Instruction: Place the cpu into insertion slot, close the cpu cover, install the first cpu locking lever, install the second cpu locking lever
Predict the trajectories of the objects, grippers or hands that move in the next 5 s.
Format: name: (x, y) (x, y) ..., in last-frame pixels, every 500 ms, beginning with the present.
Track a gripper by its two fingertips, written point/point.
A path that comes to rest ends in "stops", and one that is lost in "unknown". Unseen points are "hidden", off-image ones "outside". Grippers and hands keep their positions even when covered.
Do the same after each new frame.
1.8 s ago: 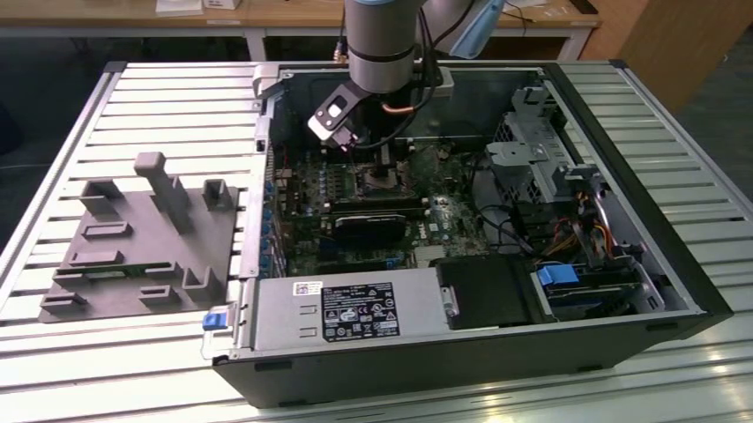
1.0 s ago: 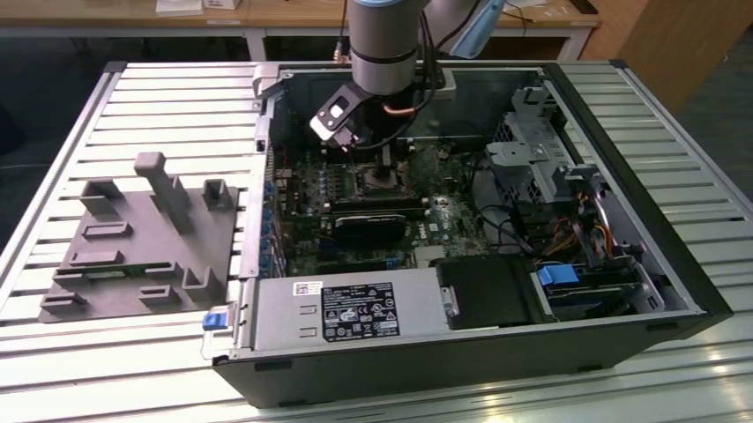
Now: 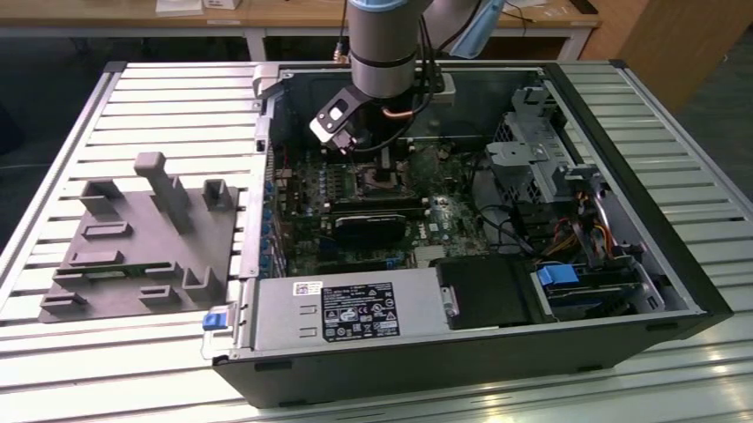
gripper: (384, 179)/(384, 179) (384, 179)/(384, 179) (384, 179)/(384, 179) (384, 178)/(384, 178) (385, 175)/(385, 175) (385, 170)/(385, 170) (386, 165)/(386, 165) (387, 160)/(387, 159) stops

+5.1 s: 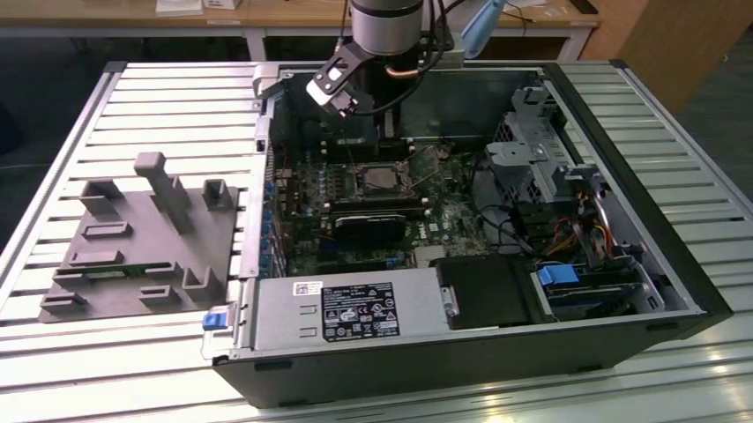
gripper: (387, 154)/(387, 154) (387, 154)/(387, 153) (388, 152)/(388, 152) (388, 152)/(388, 151) (390, 151)/(390, 151) (397, 151)/(397, 151) (404, 151)/(404, 151) (413, 150)/(413, 150) (422, 150)/(422, 150) (429, 150)/(429, 149) (435, 149)/(435, 149)

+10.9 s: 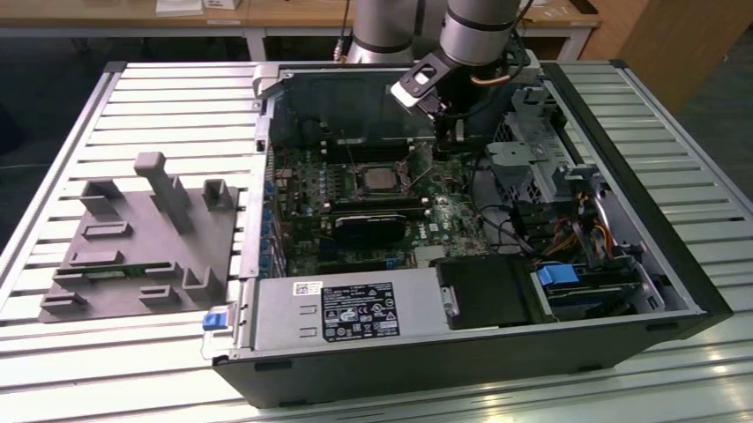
metal CPU socket cover: (418, 165) (413, 163) (408, 161) (404, 161) (402, 161) (390, 171) (381, 179) stops
gripper: (440, 159)/(440, 158) (432, 159)/(432, 159) (425, 159)/(425, 159) (420, 159)/(420, 159) (416, 160)/(415, 159) (412, 160)/(412, 159) (411, 160)/(411, 159) (407, 160)/(407, 160) (404, 161)/(404, 161) (402, 164)/(402, 164) (397, 166)/(397, 166)

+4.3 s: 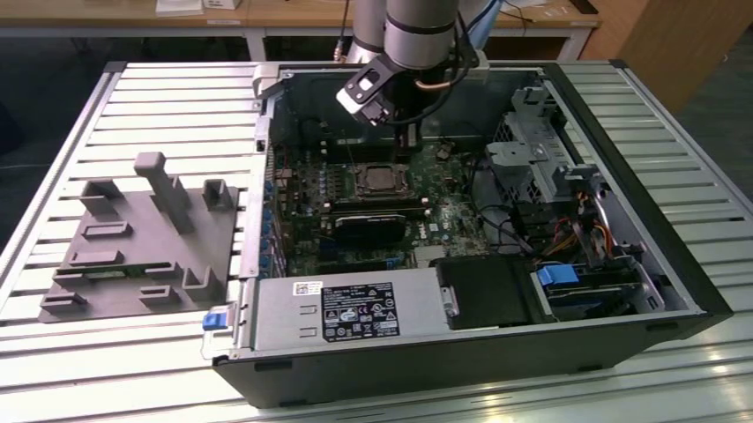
gripper: (403, 163)/(403, 162) (399, 165)/(399, 165) (395, 168)/(395, 167) (393, 170)/(393, 170) (390, 172)/(390, 172) stops

